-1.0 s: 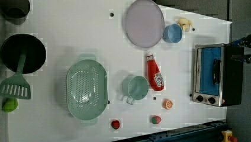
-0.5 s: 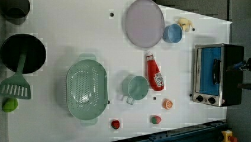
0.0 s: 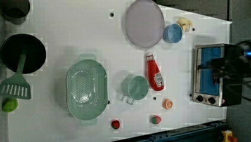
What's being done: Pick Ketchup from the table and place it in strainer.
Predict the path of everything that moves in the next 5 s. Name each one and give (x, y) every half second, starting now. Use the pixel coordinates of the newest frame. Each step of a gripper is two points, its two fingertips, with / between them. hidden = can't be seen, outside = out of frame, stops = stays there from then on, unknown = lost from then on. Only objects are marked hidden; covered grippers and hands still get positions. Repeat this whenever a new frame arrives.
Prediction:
red ketchup bottle: (155, 73) (155, 73) (155, 73) (155, 73) (157, 71) (170, 67) (193, 63) (175, 65) (137, 75) (100, 84) (85, 89)
black two-finger gripper: (198, 67)/(213, 78) (173, 74)/(191, 73) (165, 73)/(181, 73) (154, 78)/(167, 77) (149, 79)/(161, 78) (162, 75)/(175, 75) (184, 72)/(198, 71) (165, 76)/(180, 76) (126, 85)/(142, 86) (89, 94)/(105, 95) (85, 93)/(103, 94)

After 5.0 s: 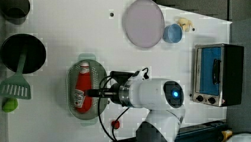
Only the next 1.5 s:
black two-finger gripper: (84, 93)/(103, 94) (129, 72)/(147, 79) (179, 52)/(195, 65) (224, 56)/(236, 70)

